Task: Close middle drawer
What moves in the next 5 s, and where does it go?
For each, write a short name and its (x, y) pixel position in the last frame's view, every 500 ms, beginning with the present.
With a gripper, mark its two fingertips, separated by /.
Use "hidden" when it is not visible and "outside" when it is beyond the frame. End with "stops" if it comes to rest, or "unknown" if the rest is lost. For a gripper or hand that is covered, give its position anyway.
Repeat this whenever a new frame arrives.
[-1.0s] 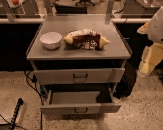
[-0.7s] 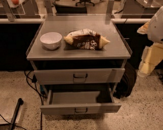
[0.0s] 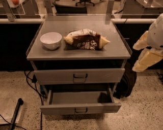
robot gripper: (134, 47)/(134, 70) (129, 61)/(130, 74) (124, 75)/(125, 78) (124, 79)/(124, 82) (124, 90)/(124, 93) (118, 102)/(119, 105) (111, 111)/(111, 114) (109, 114)/(110, 117) (108, 117)/(109, 120) (104, 119)/(105, 122) (99, 121)/(99, 124)

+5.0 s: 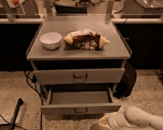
gray drawer with black handle: (80, 102) (80, 102) (80, 102) (80, 102) (80, 102) (80, 100) (80, 98) (80, 96) (80, 94) (80, 92) (80, 92)
robot gripper: (99, 121)/(99, 124) (99, 121)/(99, 124) (99, 119)/(99, 121) (99, 115)/(99, 118) (99, 112)/(99, 114) (98, 108)/(98, 110) (98, 104)/(98, 107) (98, 101)/(98, 103) (98, 97)/(98, 100) (98, 94)/(98, 96) (98, 94)/(98, 96)

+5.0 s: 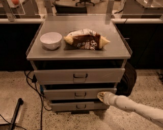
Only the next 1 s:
robot gripper: (98, 94)/(98, 96) (99, 99)/(99, 101) (100, 105)/(100, 107)

